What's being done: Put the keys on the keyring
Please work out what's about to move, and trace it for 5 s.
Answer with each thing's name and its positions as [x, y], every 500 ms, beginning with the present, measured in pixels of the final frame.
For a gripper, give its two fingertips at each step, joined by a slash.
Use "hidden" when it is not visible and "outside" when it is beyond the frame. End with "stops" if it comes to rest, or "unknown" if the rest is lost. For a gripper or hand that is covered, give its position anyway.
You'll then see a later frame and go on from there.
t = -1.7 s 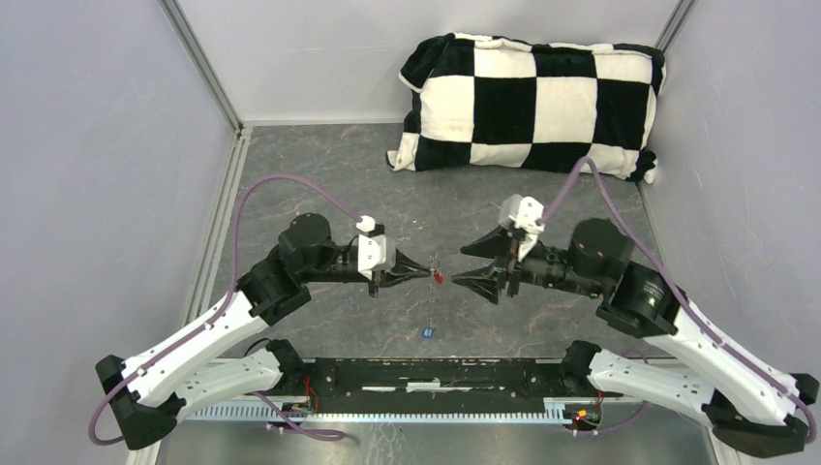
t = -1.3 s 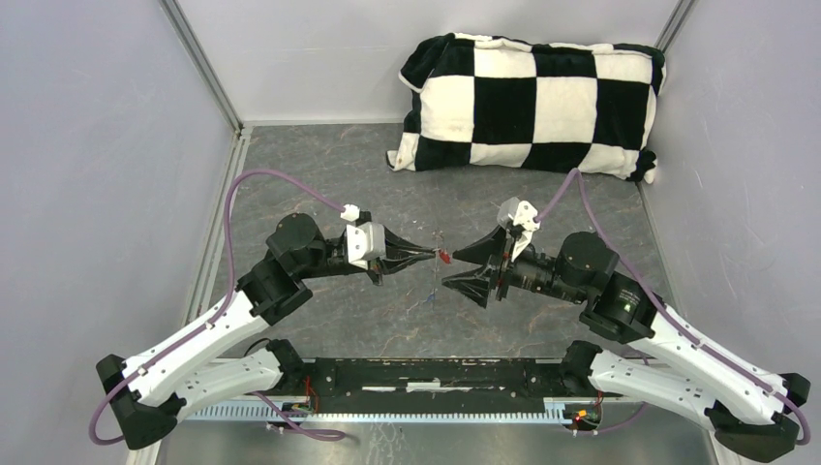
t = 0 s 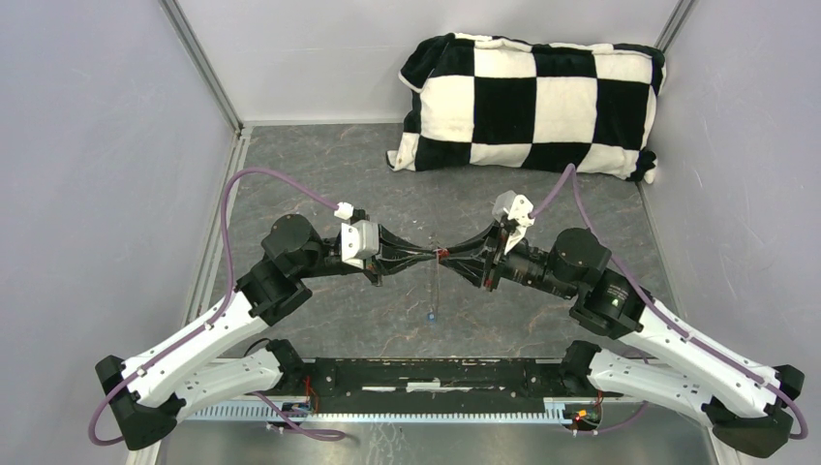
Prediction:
large metal keyring: [436, 275] [436, 278] [436, 281] [435, 284] [434, 288] [432, 295] [428, 301] [426, 303] [437, 285] [428, 286] [427, 297]
key with red tag: [443, 254] [441, 262] [439, 269] [439, 278] [441, 287] [440, 291] [439, 298] [440, 300] [445, 277] [446, 269] [445, 276]
key with blue tag: [432, 316] [435, 316] [437, 317] [433, 318] [427, 325] [430, 334] [428, 329] [427, 323] [432, 313] [408, 320] [400, 338]
robot's left gripper: [437, 253]/[437, 253] [435, 250]/[435, 250] [436, 253]/[436, 253] [436, 263]/[436, 263] [436, 266]/[436, 266] [432, 269]/[431, 284] [431, 279]/[430, 286] [430, 286]/[430, 286] [439, 262]/[439, 262] stops
robot's right gripper: [439, 257]/[442, 252] [446, 264]/[446, 264] [436, 277]/[438, 269] [449, 270]/[453, 252] [437, 268]/[437, 265] [433, 268]/[433, 268] [433, 281]/[433, 281] [428, 289]/[429, 284] [449, 277]/[456, 259] [443, 263]/[445, 259] [441, 268]/[441, 268]

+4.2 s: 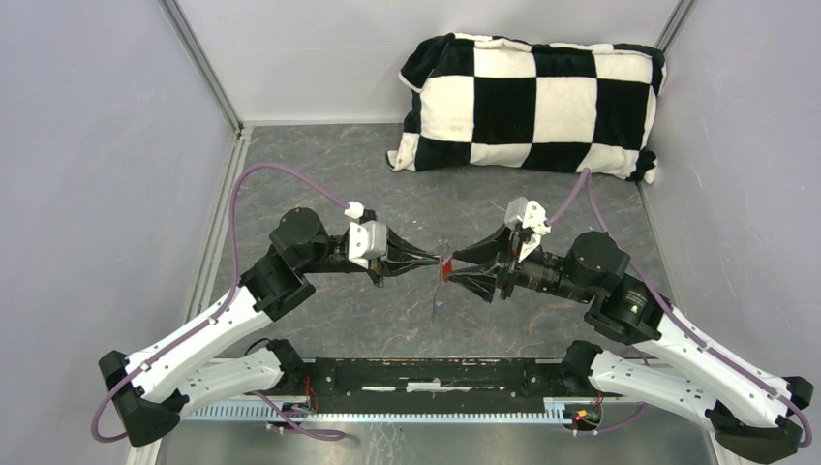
large metal keyring: [440, 279] [424, 290] [428, 299] [429, 285] [438, 290] [441, 293] [440, 304] [434, 305] [434, 291] [437, 281] [439, 284]
key with red tag: [446, 270] [446, 269] [444, 279] [439, 280] [443, 280] [444, 287] [443, 292] [439, 294] [440, 283] [444, 269] [446, 267]
key with blue tag: [434, 310] [398, 325] [400, 341] [399, 303] [421, 334] [453, 325] [456, 336] [436, 325] [423, 312] [425, 315] [441, 323]
robot's left gripper: [440, 259]/[440, 259] [437, 266]/[437, 266] [437, 269]/[437, 269] [437, 267]/[437, 267] [438, 267]/[438, 267] [436, 267]/[436, 272] [432, 277]/[431, 282] [433, 284]/[433, 284] [436, 274]/[436, 274] [441, 259]/[441, 259] [440, 258]/[440, 258]
robot's right gripper: [445, 272]/[452, 255] [446, 261]/[446, 261] [438, 271]/[438, 271] [438, 278]/[440, 263] [440, 267]/[442, 253] [437, 266]/[437, 266] [435, 277]/[435, 277] [433, 283]/[433, 283] [455, 286]/[461, 261] [441, 283]/[448, 263] [439, 268]/[439, 268]

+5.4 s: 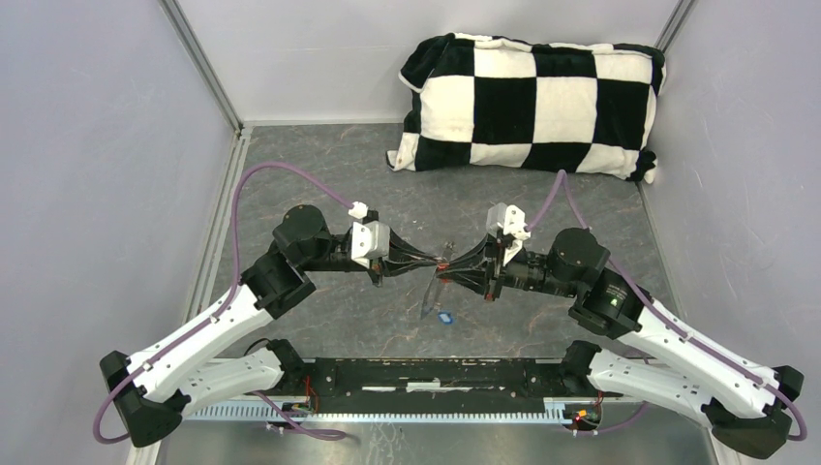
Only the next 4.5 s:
large metal keyring: [437, 279] [431, 253] [427, 231] [428, 237] [436, 244] [436, 245] [435, 246] [433, 247] stops
key with red tag: [443, 270] [437, 244] [432, 222] [435, 230] [432, 235] [424, 234] [415, 233] [410, 233] stops
key with blue tag: [445, 317] [429, 288] [418, 267] [442, 274] [461, 279] [466, 264] [470, 248] stops
robot's left gripper: [438, 261]/[438, 261] [436, 244]/[436, 244] [429, 216]/[429, 216] [425, 219]/[425, 219] [405, 185]/[431, 219] [336, 171]/[367, 186] [314, 197]/[345, 209] [314, 205]/[344, 218] [295, 192]/[326, 198] [298, 234]/[328, 238]
robot's right gripper: [437, 270]/[437, 270] [446, 281]/[462, 247] [422, 276]/[443, 242] [439, 252]/[442, 248] [444, 244]/[444, 244] [466, 203]/[466, 203] [443, 231]/[443, 231] [407, 271]/[421, 241] [512, 193]/[549, 188] [559, 245]/[595, 248]

